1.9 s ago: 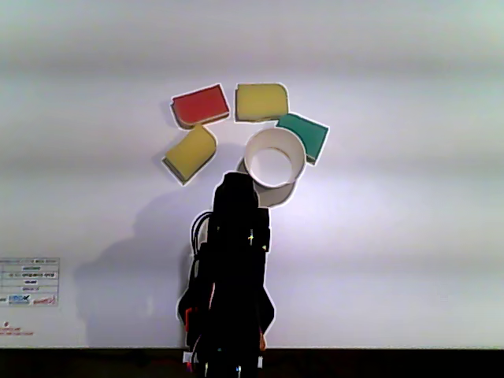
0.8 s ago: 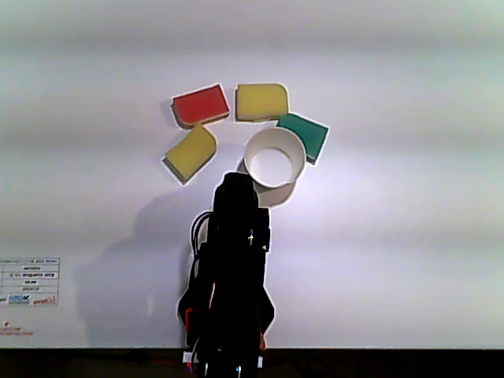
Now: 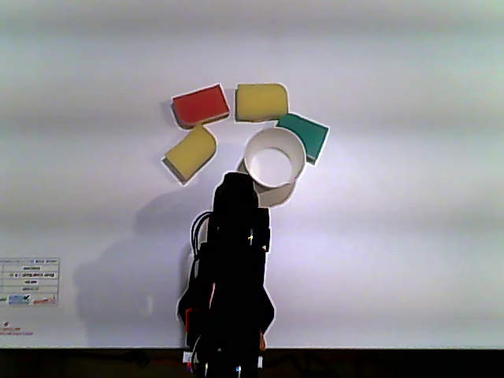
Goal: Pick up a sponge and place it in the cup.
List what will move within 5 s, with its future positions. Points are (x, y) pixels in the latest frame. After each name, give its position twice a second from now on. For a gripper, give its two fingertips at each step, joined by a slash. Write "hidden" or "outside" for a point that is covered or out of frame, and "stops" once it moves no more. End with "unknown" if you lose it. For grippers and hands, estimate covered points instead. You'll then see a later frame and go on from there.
black robot gripper: (232, 189)/(239, 189) (233, 189)/(240, 189) (236, 189)/(243, 189) (229, 170)/(238, 171) (216, 139)/(228, 139) (203, 117)/(220, 116) (193, 130)/(217, 127) (183, 143)/(214, 137) (180, 147)/(213, 141) (179, 147)/(210, 141) (182, 142)/(206, 138)

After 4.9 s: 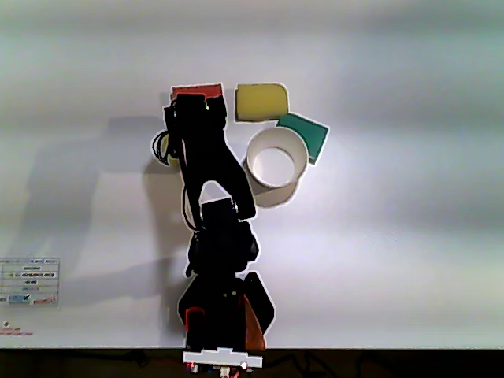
yellow sponge: (187, 143) hidden (184, 107) (238, 126) (284, 148) (288, 148) (285, 153) (282, 157) (280, 160) (253, 155) (237, 153)
red sponge: (198, 103) (198, 103) (206, 98) stops
white paper cup: (277, 158) (277, 158) (277, 158) (277, 158) (277, 158) (277, 158) (277, 158) (277, 158) (277, 158) (255, 150) (243, 146)
yellow sponge: (262, 102) (262, 102) (262, 102) (262, 102) (262, 102) (262, 102) (262, 102) (262, 102) (262, 102) (266, 96) (269, 92)
green sponge: (301, 138) (301, 138) (301, 138) (301, 138) (301, 138) (301, 138) (301, 138) (301, 138) (301, 138) (303, 126) (305, 119)
black robot gripper: (182, 144)/(207, 139) (183, 135)/(202, 132) (178, 109)/(196, 105) (232, 126)/(249, 127) (272, 146)/(289, 151) (274, 146)/(293, 151) (267, 150)/(288, 155) (261, 154)/(283, 159) (250, 168)/(271, 172) (242, 185)/(255, 187) (239, 189)/(248, 190)

